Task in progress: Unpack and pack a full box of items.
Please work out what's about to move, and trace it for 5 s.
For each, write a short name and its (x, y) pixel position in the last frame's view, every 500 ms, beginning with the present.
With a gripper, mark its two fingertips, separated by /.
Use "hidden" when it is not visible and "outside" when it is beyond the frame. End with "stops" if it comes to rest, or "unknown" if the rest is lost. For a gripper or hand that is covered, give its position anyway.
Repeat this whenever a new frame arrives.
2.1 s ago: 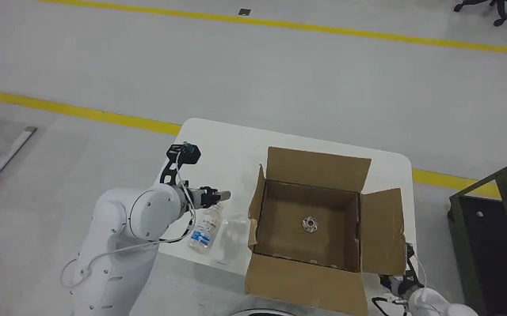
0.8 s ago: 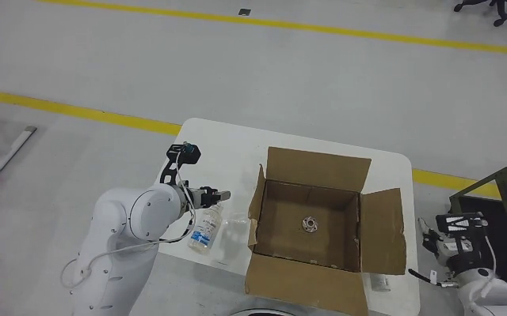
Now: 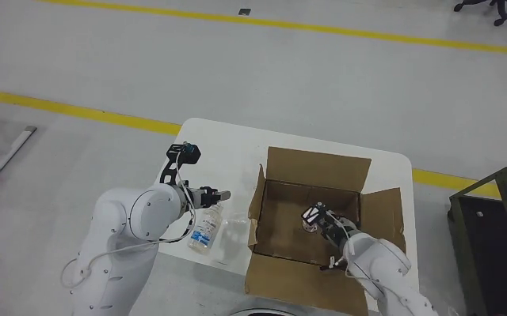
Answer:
round metal flange: (310, 224) (310, 224) hidden hidden hidden hidden hidden (307, 216) (322, 203) (327, 201) (373, 177)
robot's right gripper: (324, 218)/(324, 217) (315, 218)/(315, 218) (307, 218)/(308, 217) (302, 223)/(312, 212) (303, 228)/(316, 215) (304, 229)/(315, 218) (305, 228)/(311, 221) (302, 221)/(307, 216) (316, 200)/(323, 194) (325, 203)/(332, 197) (361, 174)/(370, 170)

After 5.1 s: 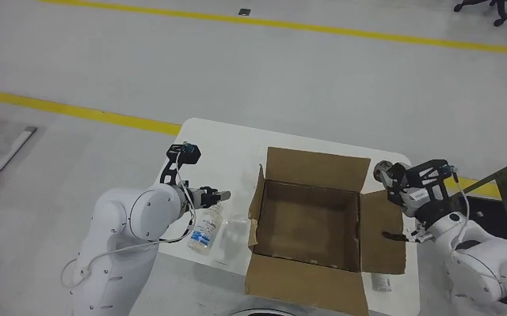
round metal flange: (384, 171) (413, 215) hidden hidden hidden hidden (395, 268) stops
robot's left gripper: (185, 191)/(232, 195) (185, 191)/(232, 195) (185, 191)/(232, 195) (185, 191)/(232, 195) (185, 191)/(232, 195) (185, 191)/(232, 195) (185, 191)/(232, 195) (185, 191)/(232, 195) (173, 210)/(217, 224) (172, 214)/(210, 236) (173, 217)/(210, 238)
robot's right gripper: (379, 172)/(389, 169) (429, 209)/(440, 207) (409, 254)/(418, 253) (397, 262)/(405, 261) (394, 267)/(402, 265) (389, 268)/(407, 264) (434, 211)/(435, 211) (435, 182)/(436, 182) stops

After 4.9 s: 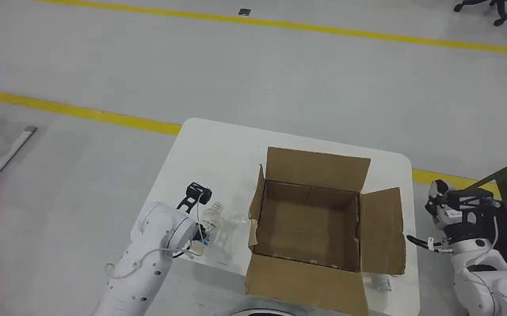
clear bottle with blue and white label: (205, 229) (207, 228) (207, 228) (208, 226) (204, 220) (200, 208) (195, 195) (197, 189) (202, 185) (213, 174) (234, 173)
open cardboard box: (314, 229) (314, 229) (314, 229) (314, 229) (314, 229) (314, 229) (314, 229) (314, 229) (309, 230) (302, 229) (294, 229)
robot's left gripper: (173, 216)/(210, 238) (179, 226)/(213, 246) (180, 227)/(213, 244) (190, 232)/(208, 242) (191, 227)/(205, 235) (186, 217)/(203, 226) (180, 203)/(197, 212) (183, 198)/(201, 208) (185, 193)/(202, 204) (200, 178)/(217, 191) (204, 179)/(221, 193)
robot's right gripper: (431, 181)/(432, 181) (436, 183)/(436, 183) (433, 185)/(434, 185) (431, 184)/(432, 184) (443, 183)/(444, 183) (390, 206)/(419, 203) (392, 203)/(412, 202) (380, 212)/(390, 209) (379, 207)/(379, 207) (369, 205)/(369, 206) (370, 205)/(370, 205)

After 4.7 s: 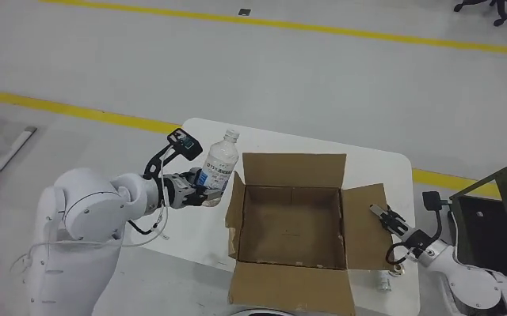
clear bottle with blue and white label: (218, 170) (246, 176) (273, 182) (288, 192) (293, 206) (298, 220) (300, 228) (299, 232) (299, 237) (301, 237) (306, 237)
open cardboard box: (299, 229) (291, 228) (283, 228) (281, 227) (283, 227) (285, 227) (283, 228) (279, 230) (274, 232) (281, 231) (288, 227)
robot's left gripper: (204, 179)/(221, 193) (216, 174)/(232, 188) (263, 182)/(278, 195) (272, 199)/(287, 208) (281, 218)/(295, 222) (289, 240)/(305, 241) (291, 246)/(307, 243) (286, 242)/(304, 239) (288, 250)/(306, 249) (283, 255)/(322, 255) (290, 232)/(330, 232)
robot's right gripper: (369, 206)/(369, 206) (366, 205)/(367, 205) (352, 209)/(352, 209) (355, 207)/(355, 207) (360, 203)/(360, 203) (360, 206)/(360, 206) (357, 208)/(357, 208) (351, 212)/(352, 212) (346, 214)/(346, 214) (349, 211)/(349, 211) (369, 213)/(369, 214)

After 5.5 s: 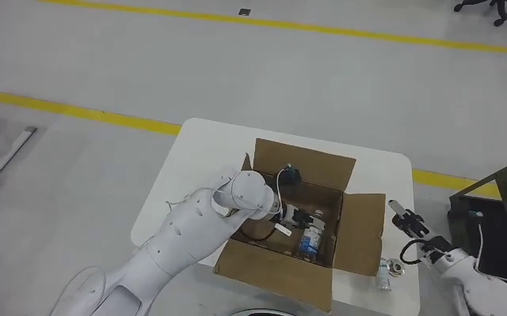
small spray bottle: (380, 273) (380, 273) (380, 273) (380, 273) (380, 273) (380, 273) (380, 273) (380, 273) (380, 270) (376, 258) (371, 245)
robot's left gripper: (283, 223)/(326, 227) (245, 195)/(290, 199) (226, 198)/(269, 201) (226, 198)/(269, 201) (226, 198)/(269, 201) (226, 198)/(269, 201) (226, 198)/(269, 201) (226, 198)/(269, 201) (226, 198)/(269, 201) (226, 197)/(269, 200) (190, 183)/(237, 189)
robot's right gripper: (389, 202)/(398, 215) (401, 214)/(436, 217) (401, 234)/(401, 234) (412, 249)/(413, 249) (402, 270)/(404, 269) (383, 273)/(399, 270) (374, 275)/(394, 271) (373, 276)/(394, 272) (375, 274)/(386, 272) (386, 239)/(395, 239) (385, 229)/(392, 227)

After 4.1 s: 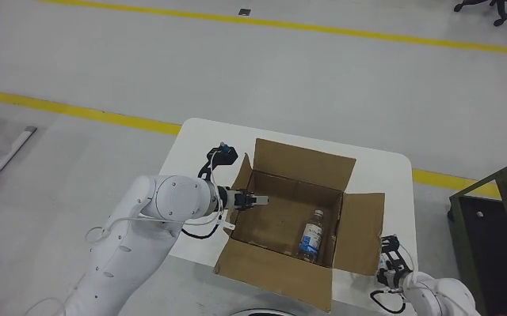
clear bottle with blue and white label: (311, 236) (311, 236) (311, 236) (311, 236) (322, 238) (333, 240) (349, 243) (341, 245) hidden hidden hidden
small spray bottle: (380, 269) (375, 256) (370, 242) (365, 228) (374, 224) (382, 220) (377, 221) (337, 222) (316, 225) (301, 227) (296, 229)
open cardboard box: (294, 222) (294, 222) (294, 222) (294, 222) (303, 224) (312, 225) (323, 229) (315, 231) stops
robot's left gripper: (226, 198)/(269, 201) (221, 195)/(264, 199) (189, 186)/(235, 194) (203, 196)/(247, 209) (225, 211)/(243, 215) (246, 216)/(247, 217) (262, 228)/(263, 228) (243, 231)/(270, 228) (211, 215)/(249, 206) (194, 212)/(231, 200) (194, 212)/(231, 200)
robot's right gripper: (376, 272)/(386, 270) (388, 234)/(398, 234) (381, 230)/(387, 228) (357, 236)/(363, 232) (352, 236)/(358, 232) (365, 227)/(371, 224) (369, 229)/(374, 226) (330, 231)/(337, 228) (310, 233)/(318, 230) (291, 235)/(301, 233) (291, 237)/(300, 235)

